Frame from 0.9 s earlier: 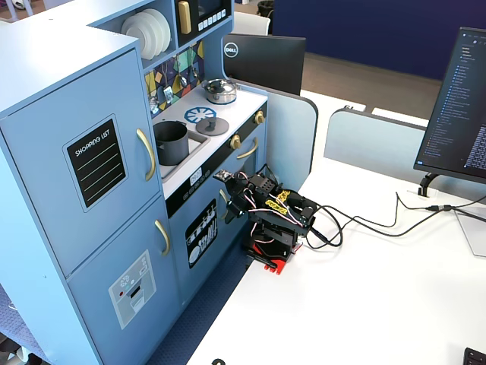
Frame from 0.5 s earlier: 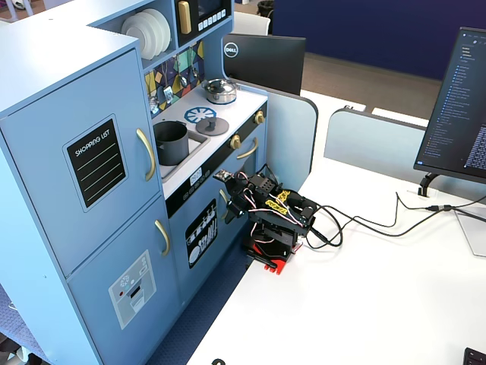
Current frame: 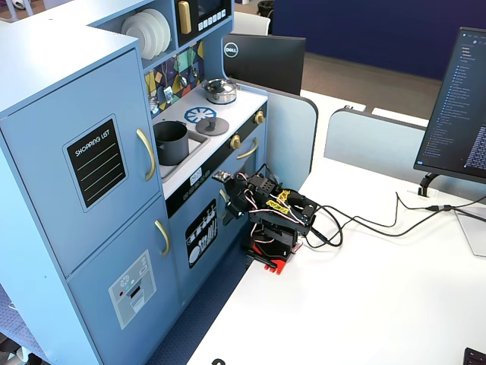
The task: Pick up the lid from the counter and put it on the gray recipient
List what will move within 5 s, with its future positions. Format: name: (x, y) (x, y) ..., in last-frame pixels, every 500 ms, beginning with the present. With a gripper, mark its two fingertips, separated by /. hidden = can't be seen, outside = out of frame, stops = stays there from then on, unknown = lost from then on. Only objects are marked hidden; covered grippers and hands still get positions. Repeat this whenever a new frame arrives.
gray round lid: (212, 126) (212, 126) (212, 126) (212, 126) (212, 126) (212, 126) (212, 126) (212, 126) (213, 127) (211, 123) (200, 108)
black robot gripper: (223, 224)/(226, 223) (235, 211)/(237, 209) (231, 166)/(234, 164) (224, 139)/(228, 138) (209, 122)/(227, 117) (204, 125)/(223, 119) (204, 124)/(223, 119) (202, 122)/(219, 119) (206, 122)/(214, 119) (205, 118)/(211, 116) (194, 103)/(200, 101)

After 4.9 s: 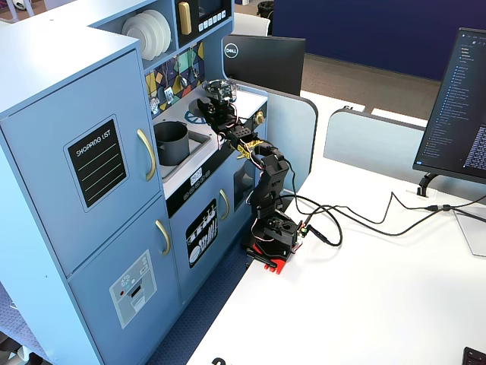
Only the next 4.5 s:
gray round lid: (204, 107) (187, 113) (170, 118) (167, 122) (168, 126) (169, 130) stops
black robot gripper: (197, 102)/(204, 100) (180, 107)/(185, 105) (162, 112)/(167, 109) (159, 117)/(164, 113) (159, 121)/(164, 117) (159, 125)/(164, 121) (160, 127)/(165, 122) (158, 130)/(170, 116) (180, 145)/(194, 132) (215, 193)/(221, 189)

